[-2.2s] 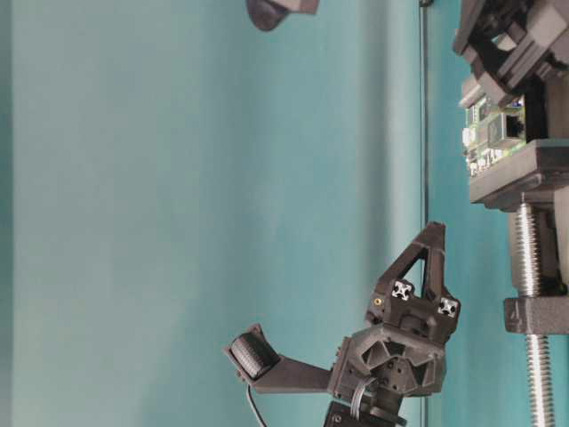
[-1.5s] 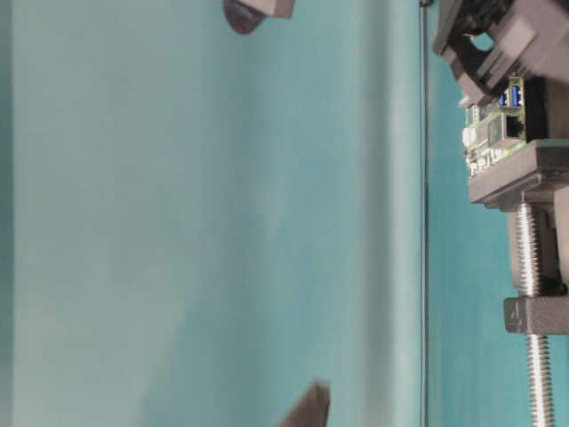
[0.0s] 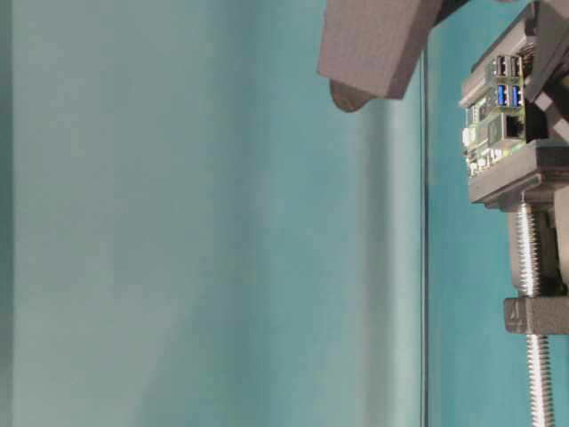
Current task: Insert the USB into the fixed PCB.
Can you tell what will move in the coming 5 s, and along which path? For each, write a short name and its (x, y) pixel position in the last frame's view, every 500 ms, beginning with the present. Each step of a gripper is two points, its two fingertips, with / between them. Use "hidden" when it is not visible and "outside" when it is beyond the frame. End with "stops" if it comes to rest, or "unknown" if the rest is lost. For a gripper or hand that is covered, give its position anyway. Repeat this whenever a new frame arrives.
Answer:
black USB plug with cable: hidden hidden hidden hidden hidden hidden hidden hidden (562, 32) (552, 51) (538, 60)
right gripper: outside outside outside outside outside outside outside outside outside (557, 61)/(551, 46) (543, 65)/(539, 51)

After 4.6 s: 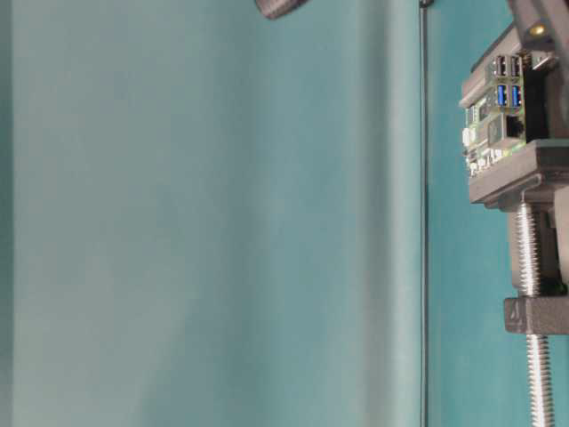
black USB plug with cable: (549, 56) (535, 61) (527, 64) hidden hidden hidden hidden hidden hidden hidden hidden
right gripper: (557, 61)/(551, 46) (541, 67)/(536, 52) (525, 72)/(521, 58) (514, 76)/(511, 61) (513, 75)/(509, 61) (512, 73)/(508, 59) (511, 71)/(507, 57) (510, 69)/(506, 55) stops

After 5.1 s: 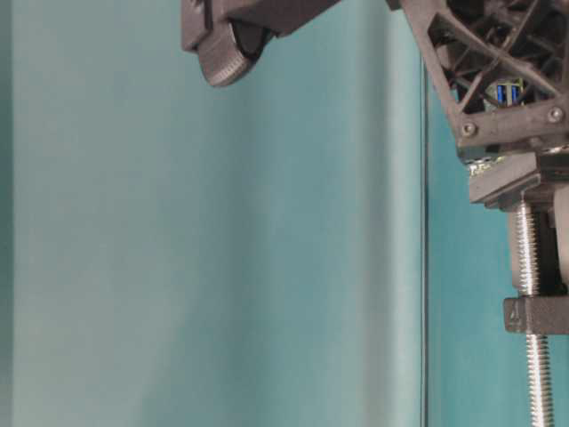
right gripper: (509, 66)/(506, 52) (509, 66)/(506, 52) (509, 66)/(506, 52) (509, 66)/(505, 52) (508, 66)/(505, 52) (508, 66)/(504, 51) (509, 74)/(501, 46) (510, 82)/(498, 41) (489, 65)/(471, 16) outside outside

